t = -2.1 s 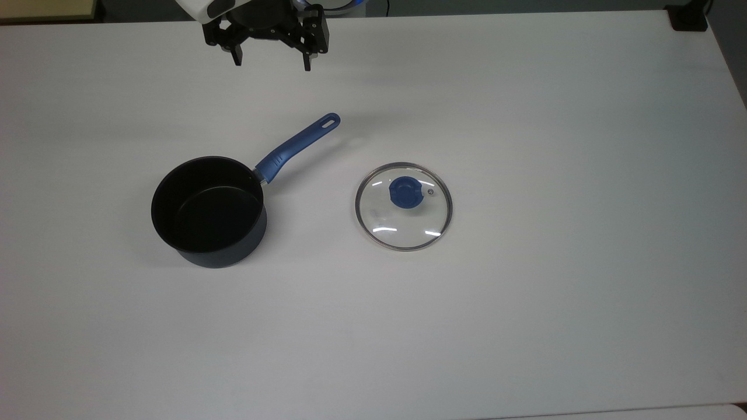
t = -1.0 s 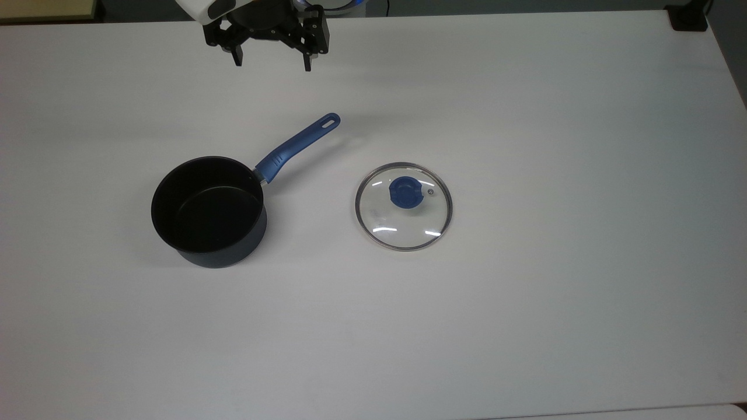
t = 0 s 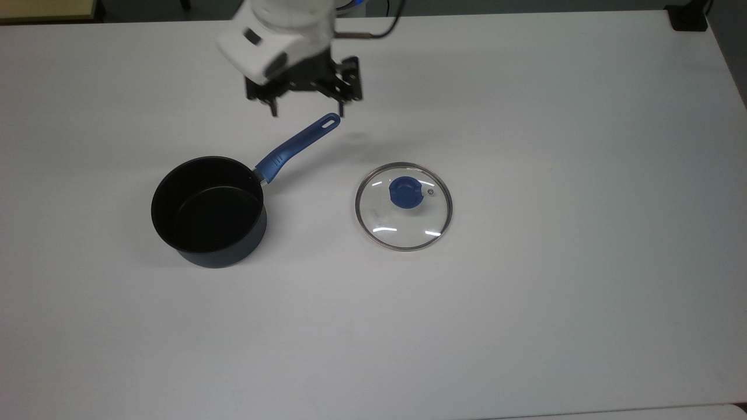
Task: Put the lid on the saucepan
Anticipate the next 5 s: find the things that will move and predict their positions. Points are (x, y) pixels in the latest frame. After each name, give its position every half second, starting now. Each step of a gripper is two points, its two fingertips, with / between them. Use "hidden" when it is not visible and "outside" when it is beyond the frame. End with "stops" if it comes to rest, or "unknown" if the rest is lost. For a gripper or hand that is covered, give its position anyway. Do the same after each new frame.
glass lid with blue knob: (404, 205) (404, 205) (404, 205) (404, 205) (404, 205) (404, 205) (404, 206) (397, 209) (398, 203) (371, 199) (301, 196)
gripper: (279, 111)/(340, 112) (344, 159)/(400, 153) (371, 179)/(423, 171) (383, 190)/(434, 181) (389, 197)/(438, 188) (392, 198)/(434, 191) (394, 199)/(425, 194) (384, 200)/(417, 196) (386, 192)/(421, 188) (359, 185)/(397, 183) (286, 177)/(325, 181)

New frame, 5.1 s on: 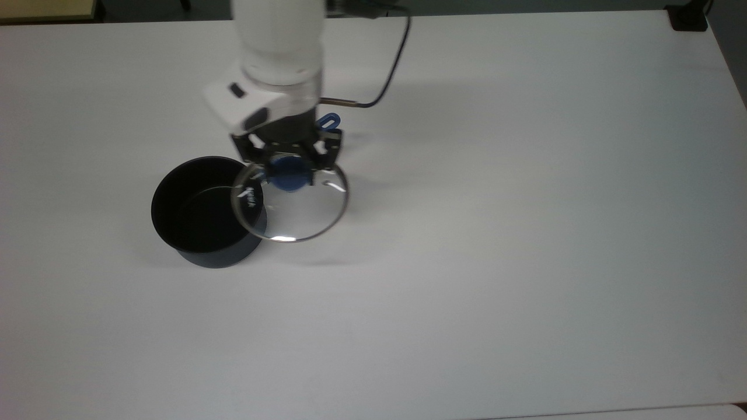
glass lid with blue knob: (289, 196) (240, 193) (210, 196) (198, 203) (201, 205) (204, 206) (206, 202) (207, 200) (208, 199) (212, 196) (215, 193)
gripper: (274, 176)/(313, 181) (223, 170)/(261, 178) (189, 170)/(226, 179) (178, 182)/(214, 192) (181, 183)/(216, 193) (184, 185)/(219, 194) (186, 182)/(221, 190) (186, 181)/(221, 190) (187, 180)/(222, 188) (192, 176)/(226, 185) (194, 174)/(228, 182)

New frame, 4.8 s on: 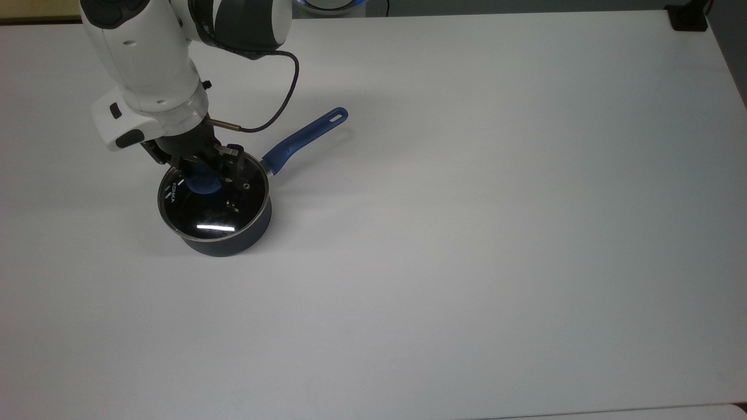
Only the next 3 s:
glass lid with blue knob: (214, 195) (217, 189) (218, 185) (219, 182) stops
gripper: (193, 176)/(226, 184) (196, 171)/(230, 178) (198, 167)/(232, 173) (199, 163)/(233, 170) (194, 159)/(235, 168) (185, 155)/(239, 166) (204, 111)/(262, 119)

